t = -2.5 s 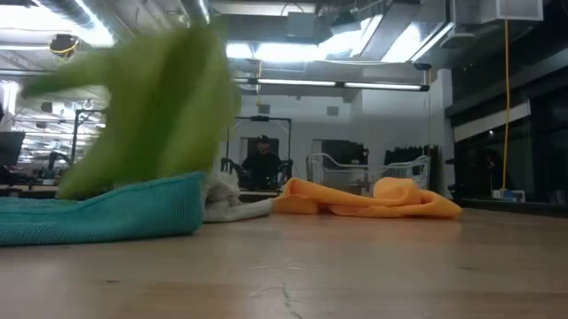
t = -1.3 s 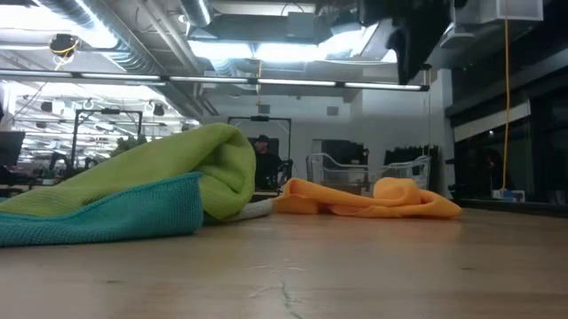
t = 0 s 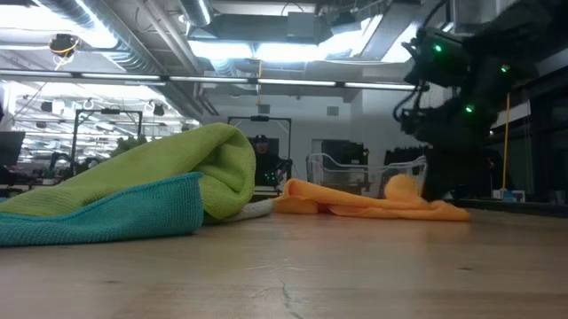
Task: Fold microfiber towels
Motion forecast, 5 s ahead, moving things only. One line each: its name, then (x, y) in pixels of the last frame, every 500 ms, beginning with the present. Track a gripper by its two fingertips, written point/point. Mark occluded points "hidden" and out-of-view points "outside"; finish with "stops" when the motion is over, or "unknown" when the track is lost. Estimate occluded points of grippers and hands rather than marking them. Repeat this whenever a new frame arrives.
orange microfiber towel: (369, 202) (440, 206) (442, 208) (442, 208) (442, 205) (443, 202) (443, 199) (378, 147) (398, 85) (386, 70) (361, 66)
robot's right gripper: (424, 209)/(429, 209) outside/(526, 196) outside outside outside outside (521, 205)/(521, 205) (418, 28)/(418, 28) outside outside outside

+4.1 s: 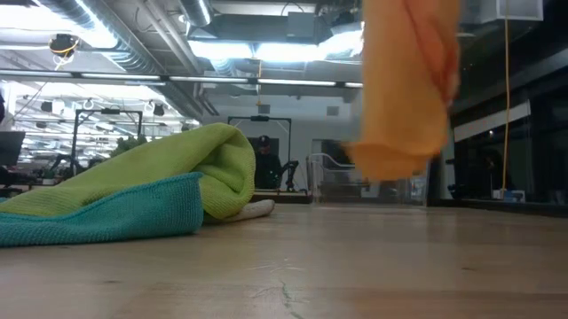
orange microfiber towel: (406, 73) (381, 69) (356, 65) (359, 68) (359, 72) (344, 74) (322, 83) (317, 103) (343, 117) (349, 123) (337, 128)
robot's right gripper: outside outside outside outside outside outside outside outside outside outside (327, 13)/(327, 13)

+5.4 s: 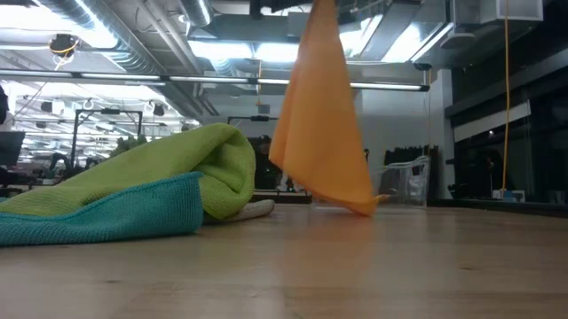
orange microfiber towel: (320, 124) (321, 115) (314, 97) (296, 83) (284, 87) (279, 98) (277, 91) (271, 41) (252, 35) (348, 77) (397, 107)
robot's left gripper: outside (317, 10)/(322, 5) (317, 27)/(322, 22) (302, 66)/(305, 61) (281, 91)/(284, 87) (282, 89)/(285, 84) (278, 83)/(278, 83) outside outside (218, 23)/(220, 9) outside
robot's right gripper: (322, 6)/(322, 6) outside outside outside outside outside (341, 4)/(341, 4) (359, 19)/(359, 19) (359, 21)/(359, 21) (362, 18)/(362, 18) (338, 4)/(338, 4)

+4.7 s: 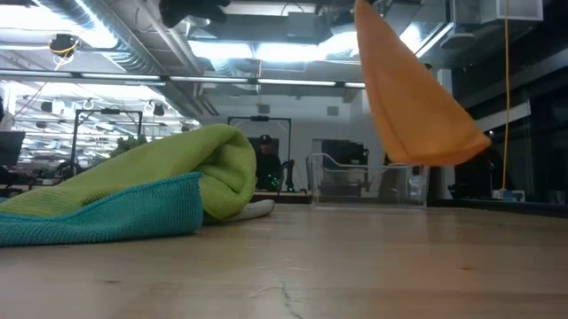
orange microfiber towel: (411, 103) (388, 110) (365, 117) (346, 120) (330, 120) (313, 120) (314, 123) (313, 121) stops
robot's left gripper: (228, 17)/(229, 3) outside outside outside outside (317, 19)/(320, 10) (317, 1)/outside (332, 62)/(333, 54) (334, 85)/(338, 79) (315, 109)/(318, 105) (303, 121)/(305, 118)
robot's right gripper: (359, 17)/(359, 17) outside outside outside outside outside outside outside outside outside outside

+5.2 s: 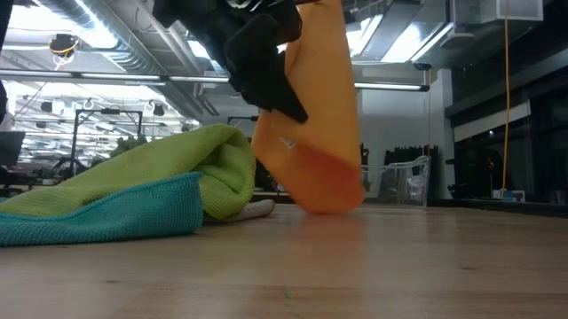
orange microfiber towel: (312, 118) (301, 109) (340, 104) (383, 100) (400, 105) (396, 118) (391, 131) (398, 141) (405, 150) (409, 162) (406, 174)
robot's left gripper: (303, 121)/(304, 119) (293, 53)/(293, 53) (242, 7)/(242, 7) outside (300, 33)/(300, 33) (276, 46)/(276, 46) (287, 41)/(287, 41) (293, 92)/(293, 92) (286, 42)/(286, 42) (286, 113)/(286, 113) (270, 120)/(270, 120)
robot's right gripper: outside (353, 11)/(353, 11) (362, 10)/(362, 10) (445, 30)/(445, 30) (437, 32)/(437, 32) (443, 42)/(443, 42) (525, 104)/(525, 104) outside outside outside outside

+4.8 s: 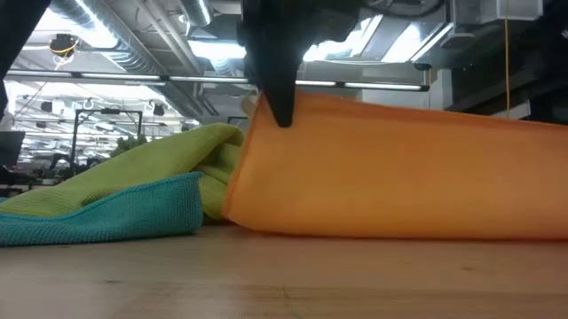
orange microfiber towel: (408, 172) (404, 176) (398, 183) (387, 201) (390, 208) (394, 209) (418, 213) (430, 215) (430, 216) (421, 223) (426, 225)
robot's left gripper: (277, 125)/(277, 125) (271, 127)/(271, 127) (261, 149)/(261, 149) (247, 145)/(249, 146) (254, 89)/(258, 86) (251, 64)/(253, 60) (252, 65)/(254, 61) (253, 65)/(254, 61) (253, 64)/(254, 61) (255, 64)/(257, 61) (184, 64)/(181, 55)
robot's right gripper: outside (555, 151)/(555, 151) (522, 157)/(522, 157) (520, 159)/(515, 154) (514, 143)/(508, 142) (538, 206)/(526, 204) outside (530, 150)/(520, 153) (439, 229)/(438, 227) (504, 244)/(494, 245) (477, 163)/(469, 166)

